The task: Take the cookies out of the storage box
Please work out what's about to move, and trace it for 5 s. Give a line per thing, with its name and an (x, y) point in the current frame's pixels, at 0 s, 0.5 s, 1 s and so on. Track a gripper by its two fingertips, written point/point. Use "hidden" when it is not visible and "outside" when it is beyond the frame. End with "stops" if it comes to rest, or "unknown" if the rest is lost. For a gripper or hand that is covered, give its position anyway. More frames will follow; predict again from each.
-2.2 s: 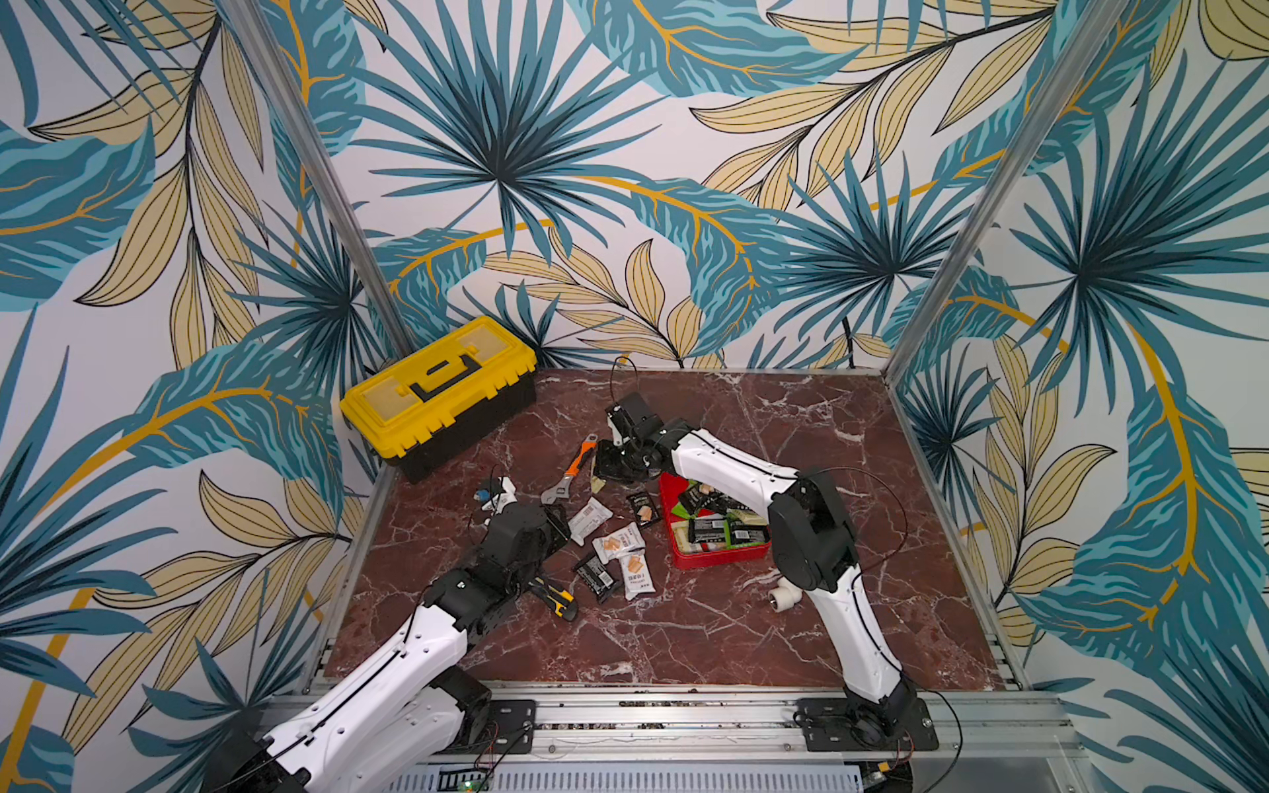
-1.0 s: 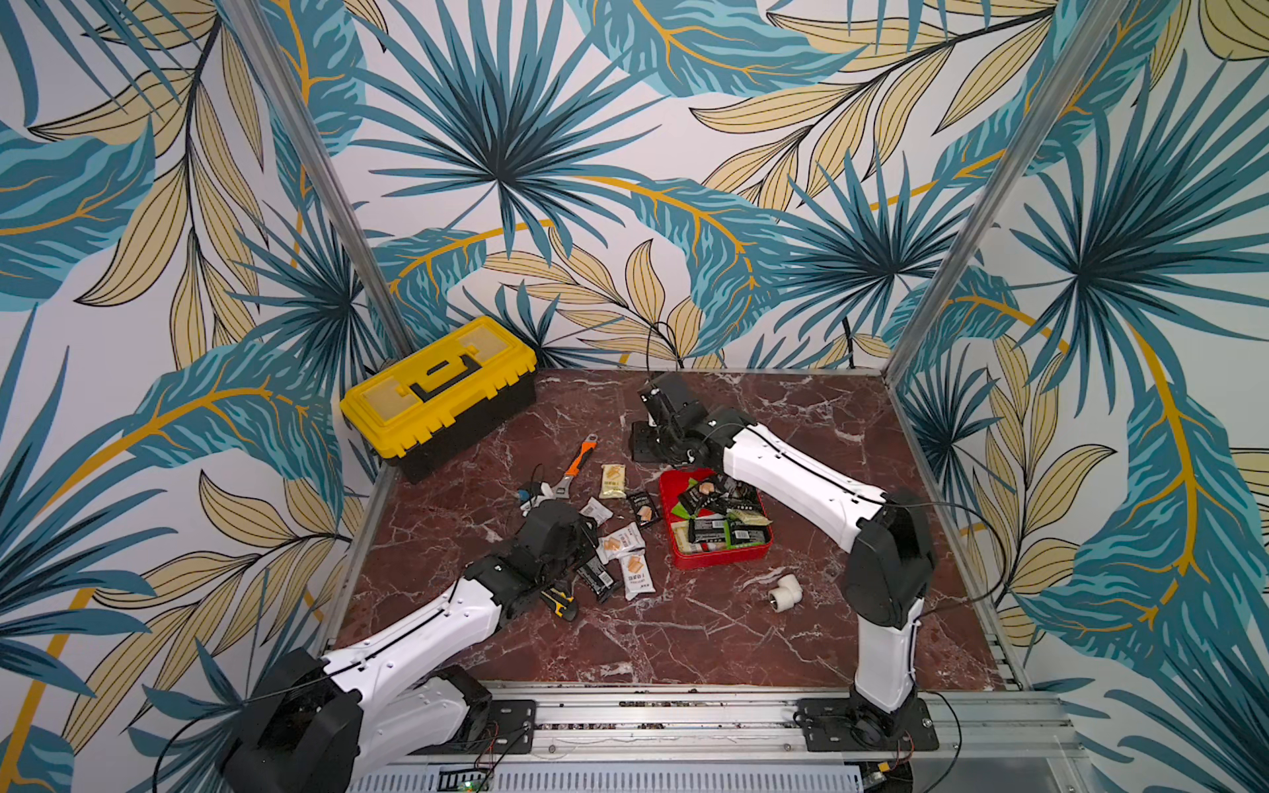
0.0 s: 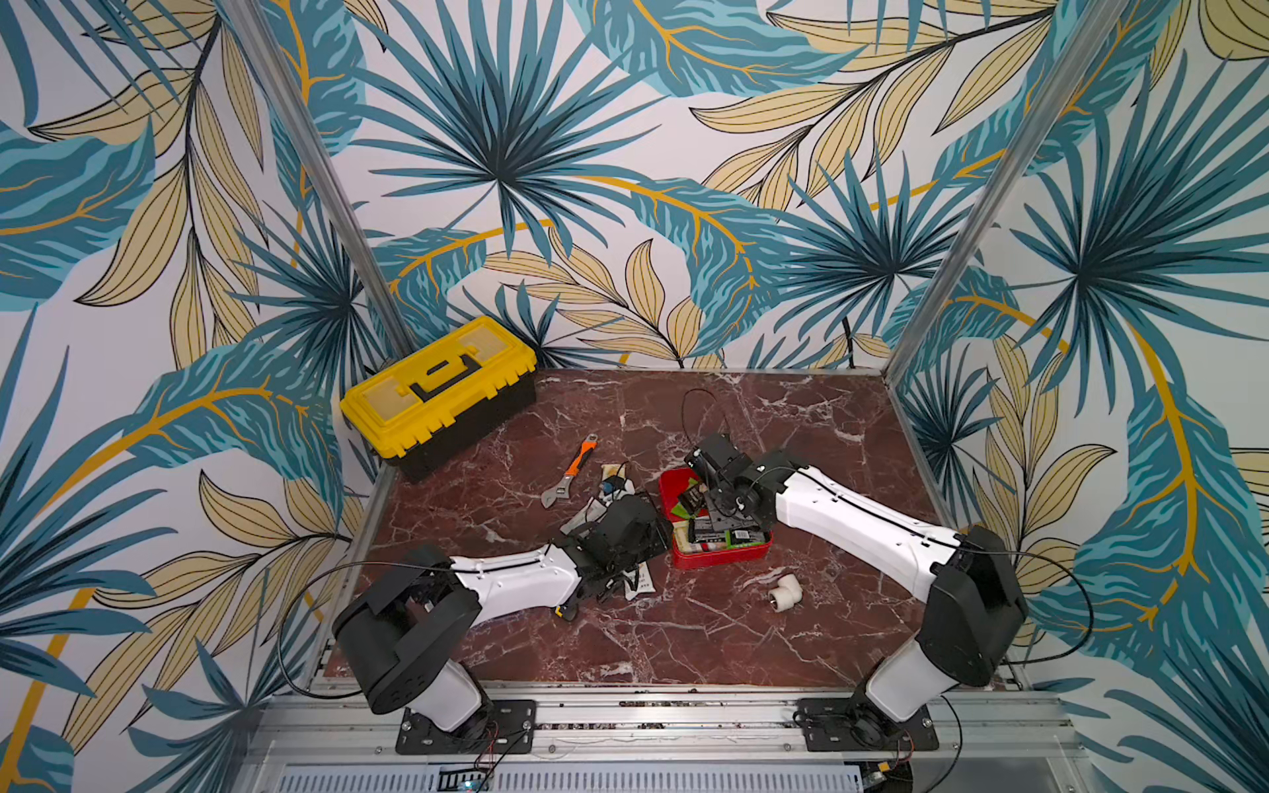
black cookie packet: (748, 533) (745, 533) (741, 532) (737, 522) (748, 516) (767, 517) (783, 517) stops
right gripper: (706, 506)/(728, 519) (710, 523)/(733, 528) (718, 532)/(737, 531) (724, 523)/(739, 522) (737, 515)/(750, 515) (755, 514)/(769, 514) (768, 510)/(786, 512) (758, 504)/(778, 513) (744, 502)/(763, 513) (721, 500)/(737, 513) (709, 502)/(727, 513)

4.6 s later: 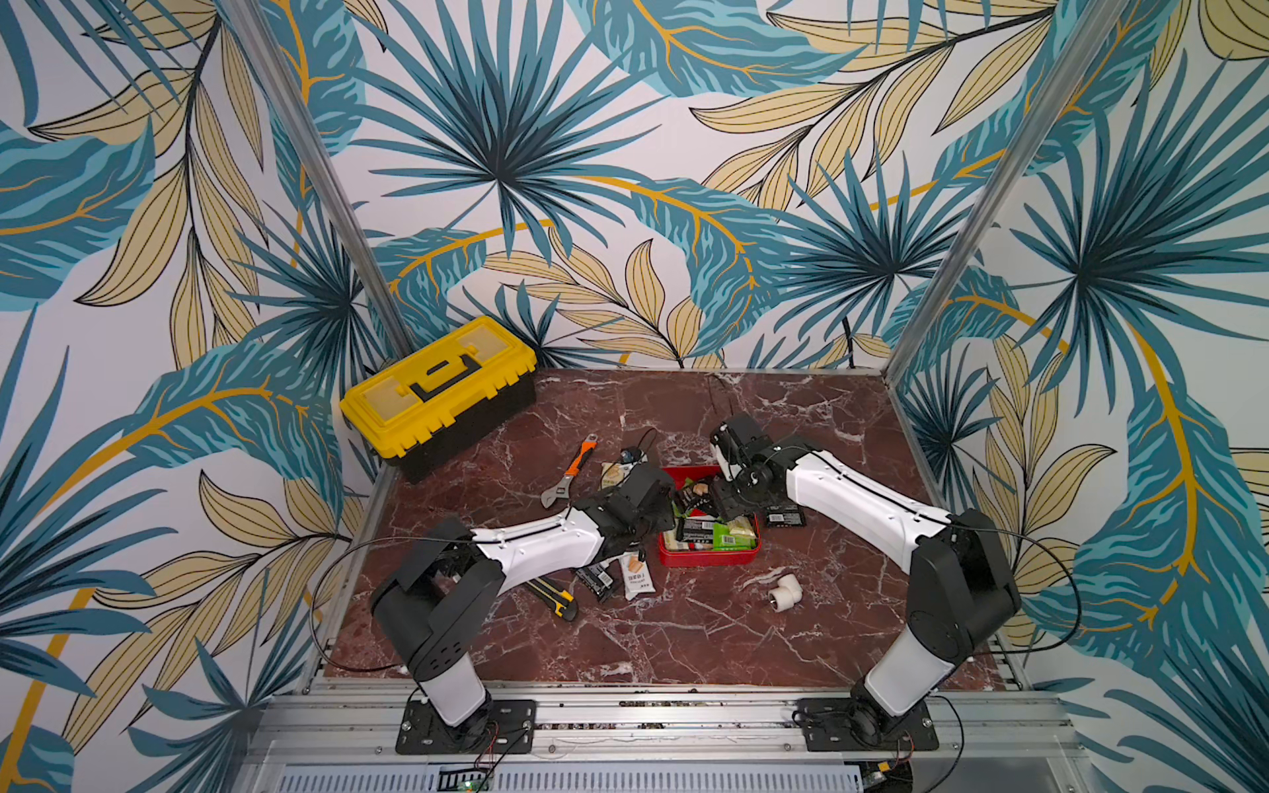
black cookie packet: (712, 502) (712, 502) (712, 502) (713, 503) (719, 499) (747, 480) (767, 473) (765, 480) hidden hidden hidden
right gripper: (716, 500)/(732, 513) (707, 502)/(726, 513) (705, 504)/(723, 512) (707, 504)/(721, 510) (714, 498)/(725, 504) (743, 475)/(753, 485) (765, 465)/(774, 475) (759, 471)/(771, 485) (739, 488)/(751, 503) (718, 506)/(732, 521) (700, 521)/(720, 533)

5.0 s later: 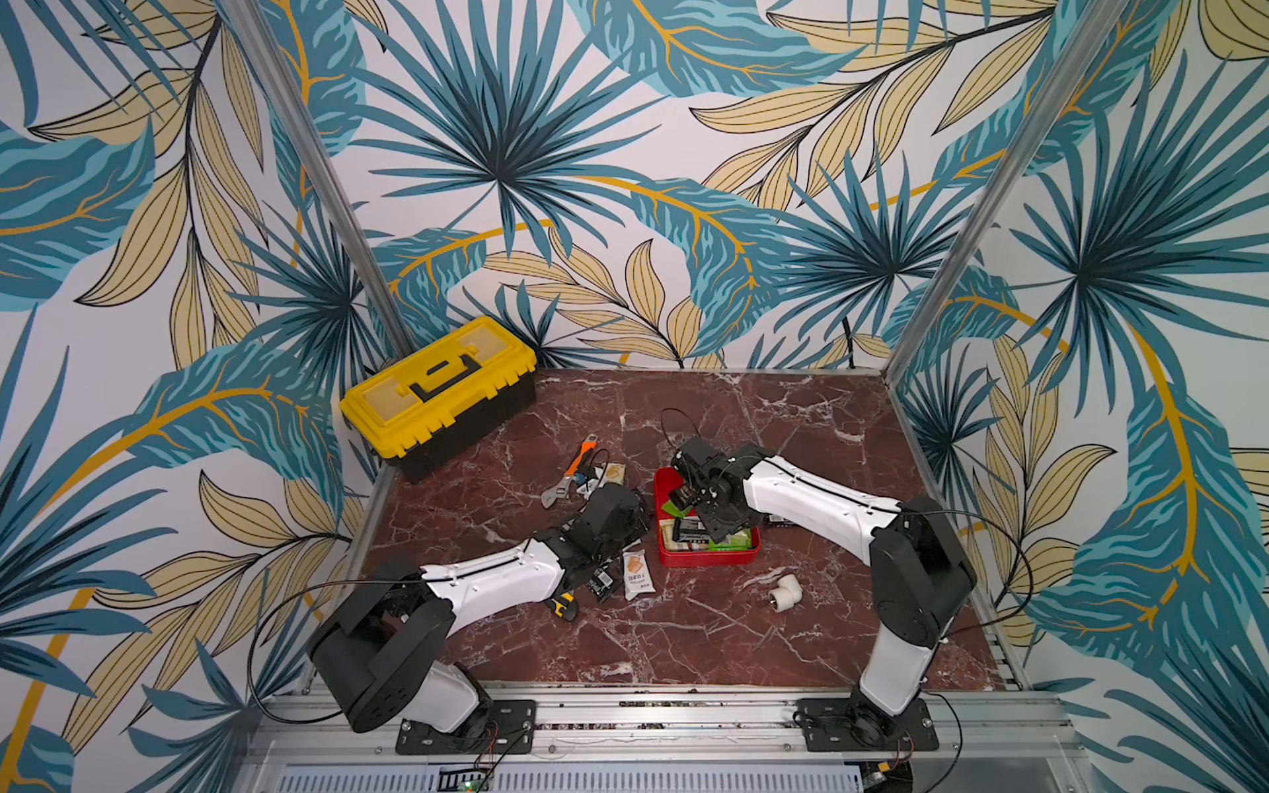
left gripper: (648, 510)/(648, 533) (648, 510)/(648, 533) (648, 510)/(648, 533) (648, 510)/(648, 533) (648, 510)/(648, 533) (648, 510)/(648, 533) (663, 508)/(659, 532) (687, 504)/(676, 530) (712, 501)/(693, 528) (730, 497)/(710, 522) (744, 492)/(727, 514)
right gripper: (700, 521)/(720, 533) (700, 523)/(720, 537) (700, 527)/(718, 541) (708, 531)/(720, 541) (719, 526)/(731, 534) (731, 520)/(743, 526) (751, 519)/(763, 527) (777, 523)/(789, 533) (803, 526)/(815, 539) (812, 526)/(826, 543) (812, 524)/(829, 545)

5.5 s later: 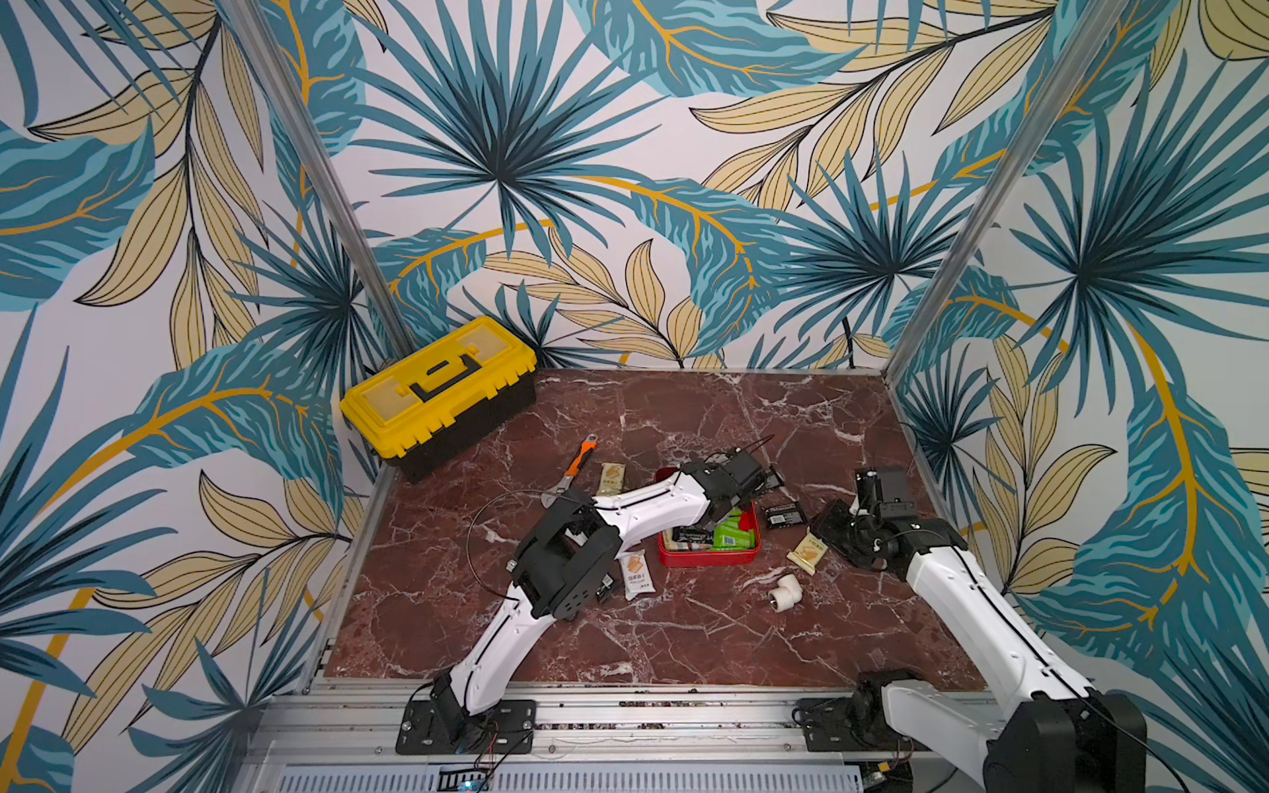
black cookie packet with white label: (690, 533) (689, 533) (687, 533) (686, 533) (686, 533) (686, 533) (686, 533) (687, 534) (691, 536) (694, 542) (693, 567)
left gripper: (757, 488)/(744, 506) (728, 493)/(714, 513) (699, 498)/(685, 521) (670, 504)/(656, 529) (661, 513)/(654, 540) (655, 522)/(654, 550) (660, 525)/(658, 551) (659, 524)/(657, 549) (652, 515)/(648, 540) (648, 507)/(642, 533) (658, 506)/(650, 531)
right gripper: (811, 521)/(831, 547) (810, 520)/(830, 547) (808, 519)/(829, 546) (807, 517)/(829, 545) (751, 516)/(767, 540) (704, 517)/(715, 536) (694, 523)/(705, 541) (694, 530)/(703, 542) (702, 534)/(709, 546) (711, 535)/(717, 548) (725, 524)/(732, 544)

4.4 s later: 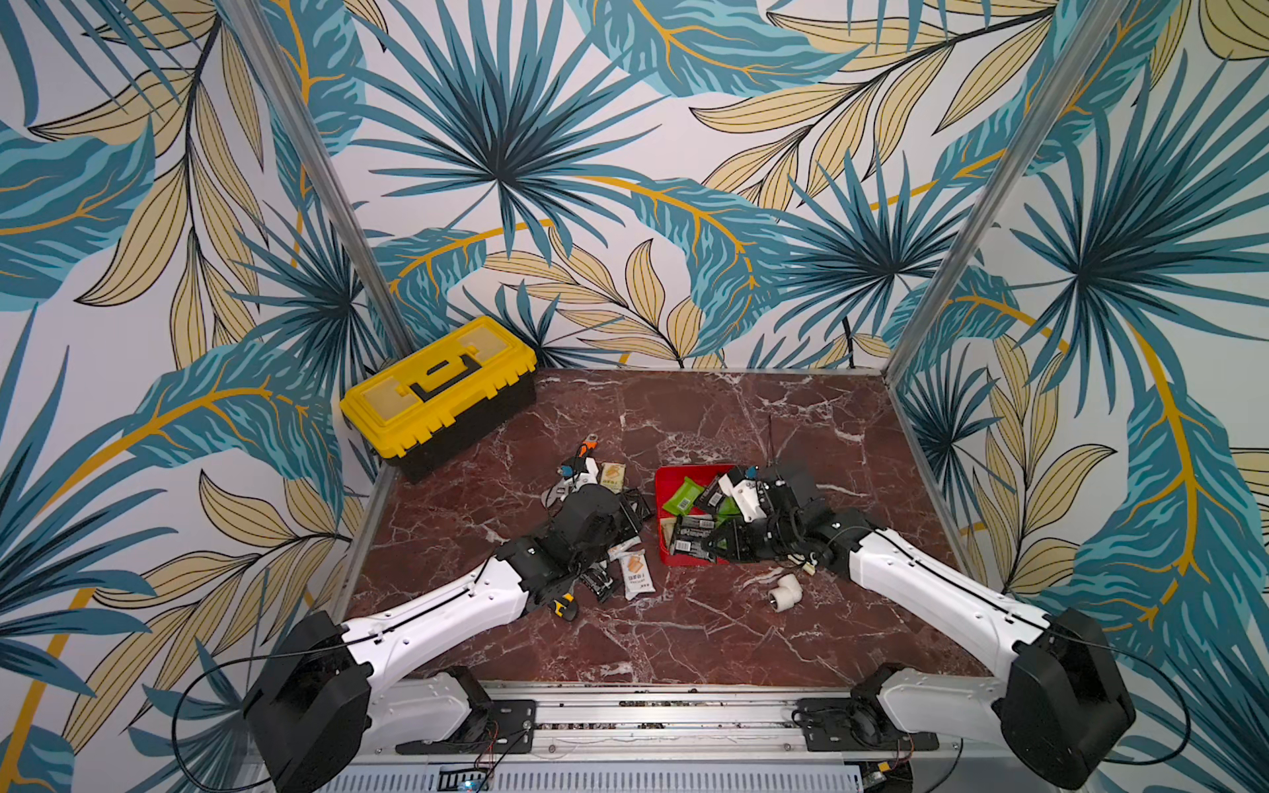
black cookie packet with white label: (694, 537) (693, 562) (692, 587) stops
black cookie packet: (714, 494) (714, 494) (714, 494) (714, 494) (714, 494) (714, 494) (714, 494) (714, 494) (700, 494) (648, 512) (595, 530)
left gripper: (646, 508)/(640, 533) (656, 506)/(649, 532) (666, 504)/(657, 530) (703, 495)/(689, 519) (723, 492)/(706, 512) (727, 490)/(709, 508) (724, 492)/(710, 504) (722, 492)/(710, 502) (708, 492)/(696, 500) (655, 509)/(643, 515) (603, 527)/(590, 531)
right gripper: (708, 537)/(714, 549) (722, 527)/(729, 545) (736, 516)/(744, 541) (767, 501)/(772, 527) (793, 499)/(800, 523) (797, 500)/(805, 523) (797, 500)/(805, 523) (797, 500)/(805, 523) (797, 500)/(805, 523) (784, 494)/(792, 518) (770, 488)/(779, 513)

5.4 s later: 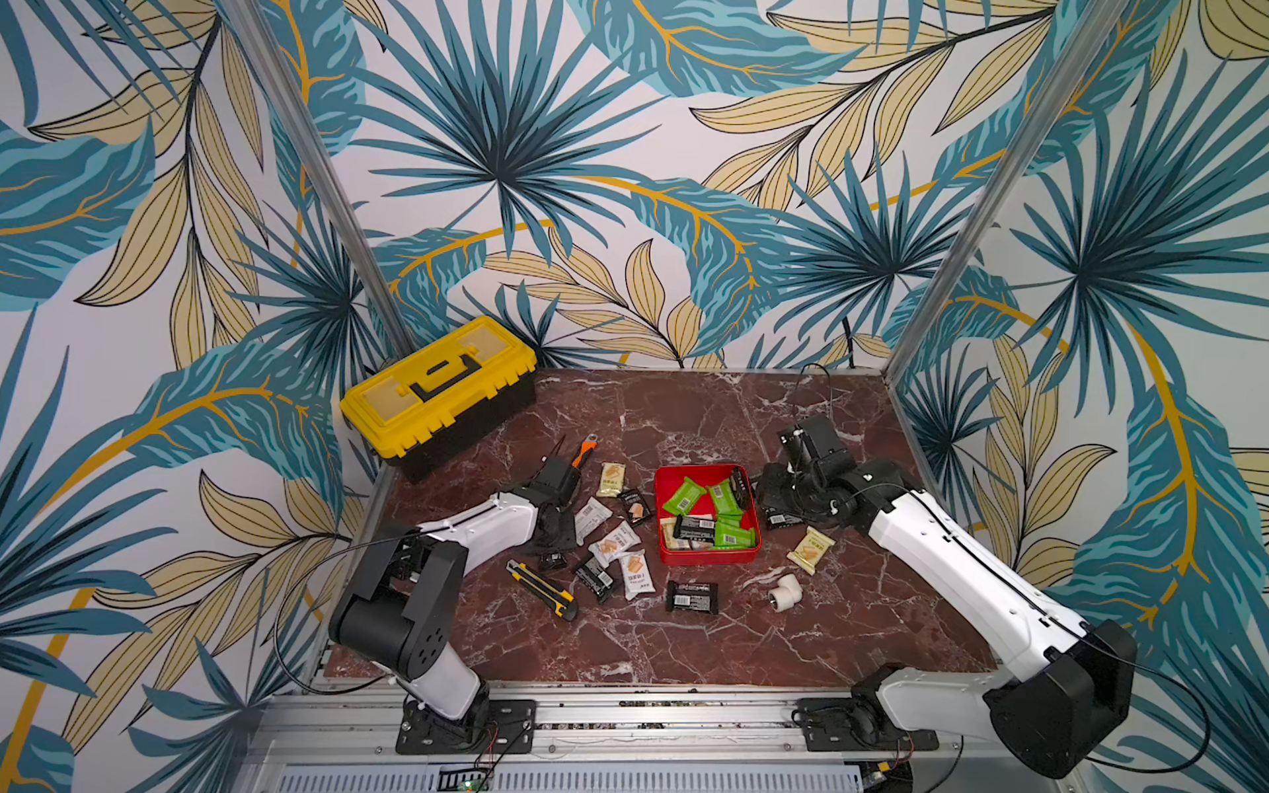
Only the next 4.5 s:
left gripper: (561, 541)/(547, 543) (560, 526)/(546, 538) (558, 511)/(544, 532) (557, 500)/(543, 528) (553, 504)/(541, 531) stops
right gripper: (759, 484)/(769, 510) (737, 483)/(749, 505) (714, 482)/(730, 500) (693, 483)/(713, 497) (680, 488)/(708, 506) (674, 488)/(702, 504) (672, 488)/(698, 504) (674, 489)/(696, 504) (677, 491)/(696, 504) (688, 496)/(702, 505)

